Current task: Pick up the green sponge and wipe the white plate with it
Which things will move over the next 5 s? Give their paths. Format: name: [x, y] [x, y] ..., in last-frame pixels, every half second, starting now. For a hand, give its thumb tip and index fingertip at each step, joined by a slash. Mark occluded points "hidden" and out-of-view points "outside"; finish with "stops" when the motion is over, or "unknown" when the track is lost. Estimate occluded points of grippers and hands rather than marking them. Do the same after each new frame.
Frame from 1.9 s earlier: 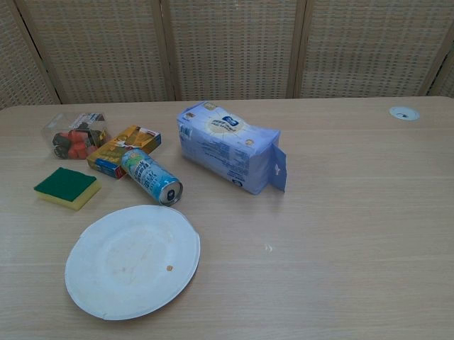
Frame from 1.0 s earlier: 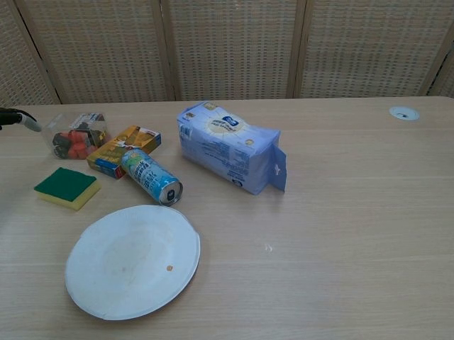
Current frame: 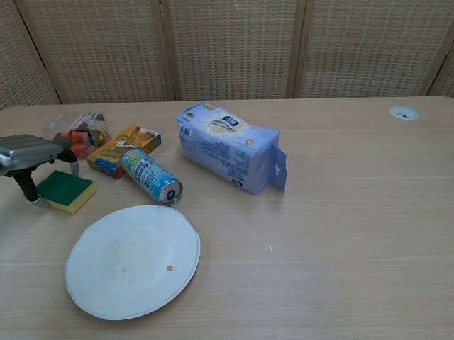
green and yellow sponge: [66, 191] [78, 173] [145, 203] [161, 229] [167, 245] [176, 232] [180, 230] [179, 243] [185, 242] [185, 248] [187, 253]
white paper plate: [133, 262] [133, 262] [133, 262] [133, 262] [131, 263] [134, 266] [137, 267] [137, 267] [142, 270] [143, 271] [144, 273]
robot hand: [47, 205]/[76, 175] [60, 187]/[88, 153] [123, 211]/[164, 186] [136, 229]/[181, 212] [142, 238]/[189, 228] [151, 227]/[198, 214] [154, 226]/[200, 211] [154, 237]/[199, 223] [159, 235]/[203, 221] [158, 241]/[204, 228] [161, 247]/[205, 233]

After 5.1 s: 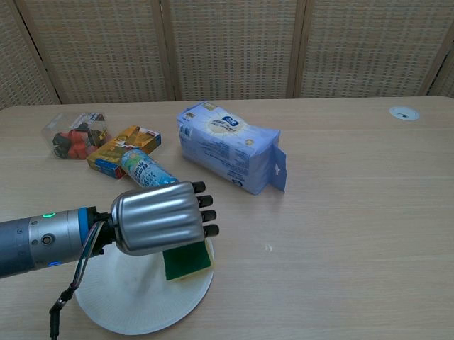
green and yellow sponge: [187, 254] [194, 243] [189, 261] [202, 242] [194, 256] [175, 232] [174, 232] [172, 226] [167, 190] [93, 165] [51, 181]
white paper plate: [145, 273] [147, 271] [143, 272] [151, 271] [142, 261] [124, 257] [124, 257] [125, 255] [127, 259] stops
robot hand: [162, 248]/[206, 234] [167, 238]/[212, 222] [163, 255]/[209, 242] [175, 237]/[220, 221] [170, 248]/[214, 237] [148, 227]/[192, 212] [148, 229]/[191, 211] [147, 225]/[189, 205] [143, 197]/[183, 165] [75, 179]/[106, 144] [33, 197]/[63, 163]

